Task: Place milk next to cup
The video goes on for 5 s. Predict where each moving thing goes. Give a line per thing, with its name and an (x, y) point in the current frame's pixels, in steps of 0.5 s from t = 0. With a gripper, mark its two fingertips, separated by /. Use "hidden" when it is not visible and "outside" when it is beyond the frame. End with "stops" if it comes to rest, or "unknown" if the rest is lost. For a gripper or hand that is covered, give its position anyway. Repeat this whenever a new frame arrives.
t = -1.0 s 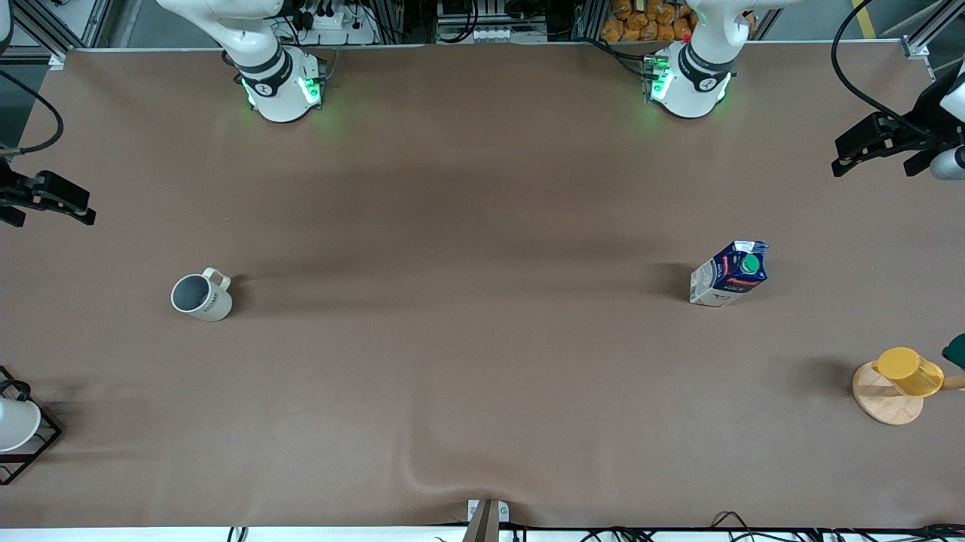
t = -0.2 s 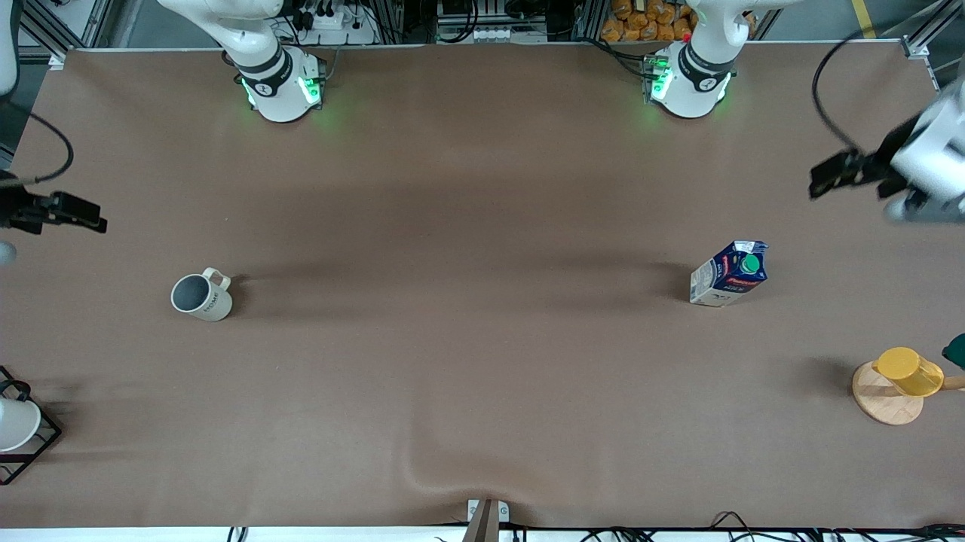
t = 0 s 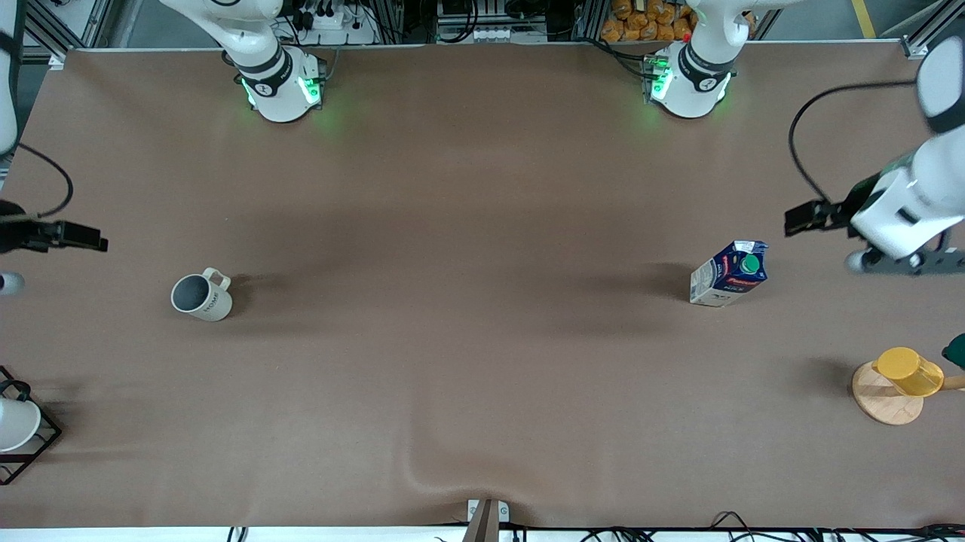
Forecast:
light grey mug: (202, 295) (202, 295) (202, 295) (202, 295) (202, 295) (206, 299) (219, 297) (282, 295) (369, 294) (444, 301) (480, 299)
blue and white milk carton: (728, 274) (728, 274) (728, 274) (728, 274) (728, 274) (728, 274) (728, 274) (728, 276) (732, 281) (723, 278) (695, 268)
robot's left gripper: (789, 231)/(847, 231) (759, 253)/(811, 253) (742, 258)/(791, 259) (733, 266)/(779, 267) (727, 267)/(773, 268) (728, 265)/(766, 266) (731, 265)/(759, 266) (733, 267)/(757, 268) (740, 272)/(765, 273) (732, 264)/(757, 266) (709, 252)/(734, 255)
robot's right gripper: (49, 246)/(104, 245) (83, 269)/(131, 269) (96, 280)/(139, 280) (135, 292)/(166, 293) (153, 299)/(175, 299) (178, 300)/(179, 300) (183, 295)/(185, 295) (253, 289)/(255, 290) (339, 282)/(340, 283) (431, 286)/(432, 287) (468, 285)/(469, 286)

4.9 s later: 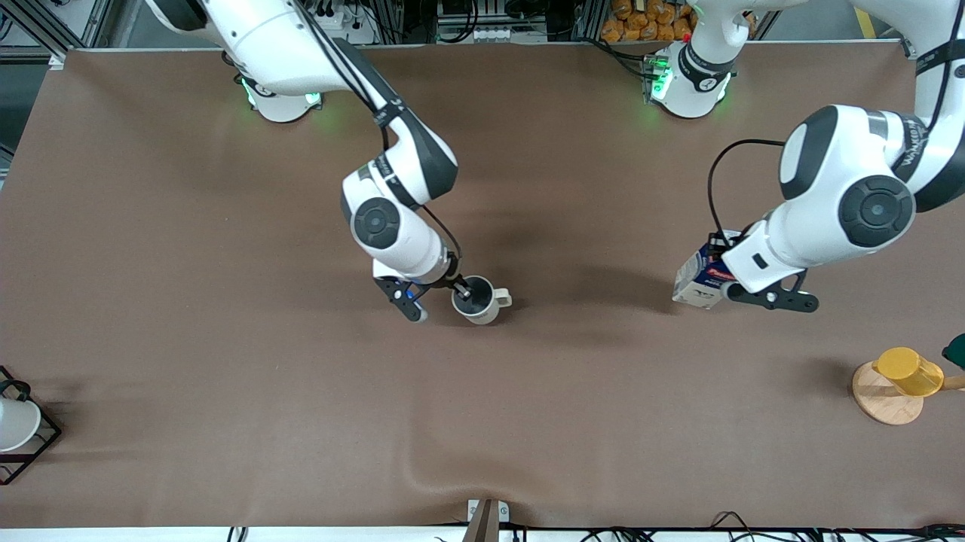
blue and white milk carton: (707, 271) (663, 261) (618, 251) (564, 244) (520, 248) (500, 253) (491, 252) stops
robot's left gripper: (716, 255)/(742, 259) (679, 241)/(705, 243) (621, 225)/(647, 227) (557, 216)/(582, 218) (509, 223)/(533, 224) (488, 229)/(510, 230) (482, 237)/(505, 236) (474, 242)/(512, 241) (487, 241)/(537, 237) (622, 273)/(677, 259) (734, 248)/(797, 243)
robot's right gripper: (461, 285)/(462, 286) (469, 283)/(476, 290) (431, 273)/(457, 303) (324, 285)/(363, 310) (188, 306)/(233, 318) (116, 290)/(167, 297) (71, 244)/(126, 253) (62, 219)/(116, 228) (65, 218)/(118, 226) (48, 211)/(104, 219) (48, 211)/(104, 219)

